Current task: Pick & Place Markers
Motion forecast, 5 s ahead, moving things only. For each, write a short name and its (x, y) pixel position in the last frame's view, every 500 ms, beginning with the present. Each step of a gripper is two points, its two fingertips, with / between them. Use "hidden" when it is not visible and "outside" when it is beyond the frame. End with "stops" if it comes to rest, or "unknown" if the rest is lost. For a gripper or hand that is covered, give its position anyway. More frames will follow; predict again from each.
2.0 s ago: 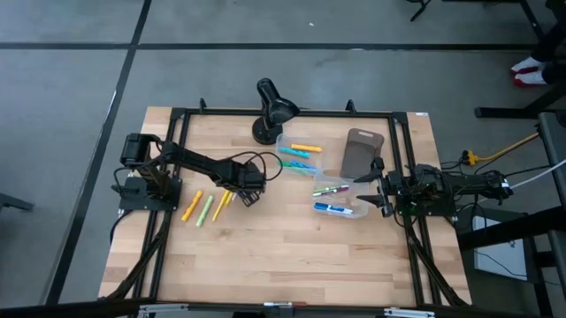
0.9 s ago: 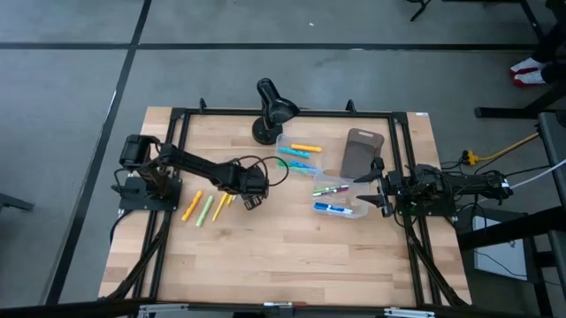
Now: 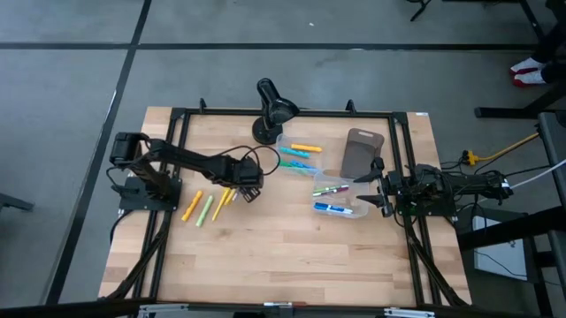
white marker with red cap: (241, 185) (241, 185) (241, 185) hidden hidden hidden hidden (266, 194) (291, 195) (306, 192) (321, 189)
robot's left gripper: (242, 175)/(248, 183) (243, 184)/(250, 191) (238, 185)/(244, 191) (244, 182)/(250, 189) (254, 188)/(260, 195) (253, 187)/(256, 190) (255, 191)/(255, 192) (270, 193)/(270, 194) (294, 192)/(295, 194) (311, 192)/(311, 193) (325, 187)/(325, 189)

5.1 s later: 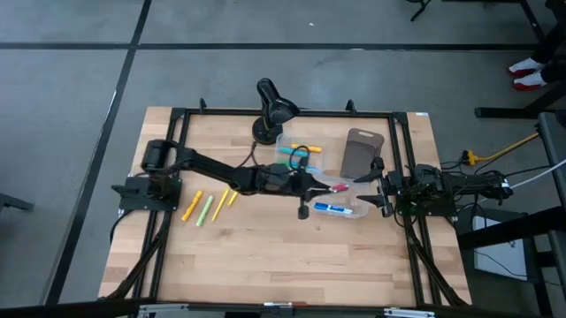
white marker with red cap: (325, 190) (337, 192) (340, 193) (339, 193) (337, 196) (336, 201) stops
robot's left gripper: (330, 189)/(330, 190) (347, 193)/(347, 195) (342, 191)/(342, 193) (342, 192)/(342, 193) (341, 185)/(342, 190) (341, 182)/(342, 190) (339, 193)/(338, 202) (307, 208)/(305, 215) (273, 208)/(271, 215) (268, 205)/(267, 212) (268, 202)/(267, 208)
robot's right gripper: (357, 197)/(354, 182) (357, 197)/(354, 182) (357, 197)/(354, 182) (357, 197)/(354, 182) (357, 197)/(354, 182) (357, 197)/(354, 182) (357, 197)/(354, 182) (357, 197)/(354, 182) (357, 197)/(354, 182) (358, 195)/(355, 181) (375, 189)/(369, 173)

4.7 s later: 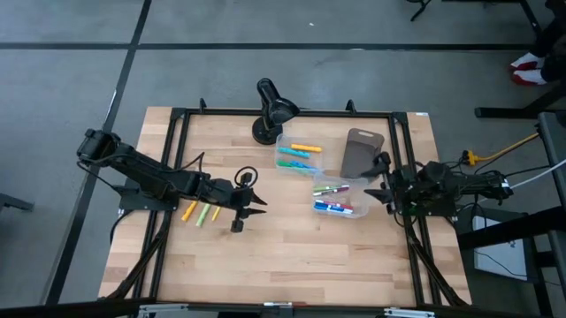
robot's right gripper: (364, 190)/(360, 176) (368, 189)/(363, 173) (350, 230)/(336, 216) (324, 261)/(310, 249) (296, 248)/(292, 233) (293, 268)/(289, 252) (305, 297)/(301, 281) outside/(305, 316) outside (302, 311)/(302, 311) (302, 310)/(302, 310)

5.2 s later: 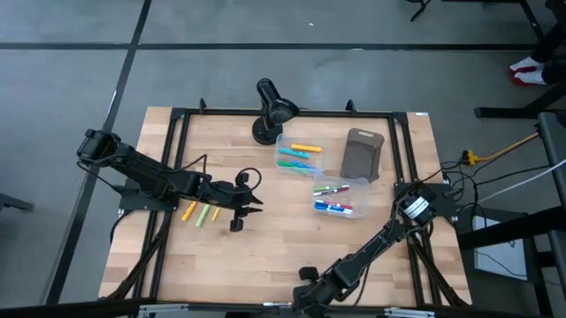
white marker with brown cap: (284, 304) (262, 287) (243, 276) (226, 268) (210, 263) (201, 261) stops
robot's left gripper: (263, 204)/(263, 210) (260, 207)/(260, 212) (240, 237)/(239, 242) (230, 244)/(231, 248) (207, 256)/(211, 260) (196, 260)/(202, 264) (199, 257)/(201, 259) stops
robot's right gripper: (297, 304)/(297, 304) (282, 269)/(282, 269) (283, 259)/(283, 259) (296, 257)/(296, 257) (308, 236)/(308, 235) (312, 245)/(312, 245) (326, 238)/(326, 237) (348, 224)/(348, 223) (357, 217)/(357, 217) (349, 194)/(349, 193) (350, 191)/(350, 191)

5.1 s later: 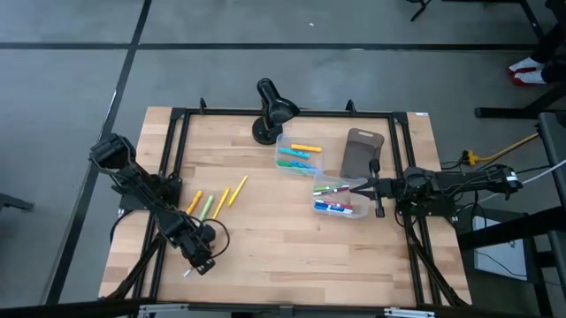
white marker with brown cap: (199, 261) (218, 249) (236, 238) (256, 223) (274, 206) (293, 199) (314, 198) (322, 190) (329, 185) (329, 188) (329, 190)
robot's left gripper: (200, 257)/(201, 258) (208, 257)/(208, 258) (233, 245)/(233, 246) (263, 224)/(262, 225) (287, 203)/(287, 204) (302, 195)/(301, 197) (328, 197)/(328, 199) (334, 183)/(334, 184) stops

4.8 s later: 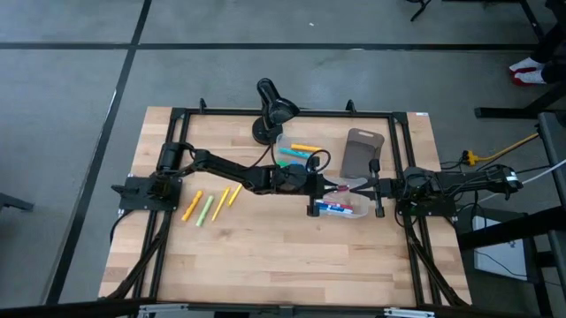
white marker with brown cap: (329, 190) (330, 190) (337, 197) (337, 202) stops
robot's left gripper: (338, 186)/(338, 188) (337, 180)/(337, 183) (337, 175)/(337, 183) (333, 169)/(333, 177) (332, 171)/(332, 179) (335, 169)/(335, 176) (331, 173)/(331, 180) (324, 179)/(324, 186) (285, 182)/(285, 188) (257, 185)/(257, 191) (251, 192)/(252, 198)

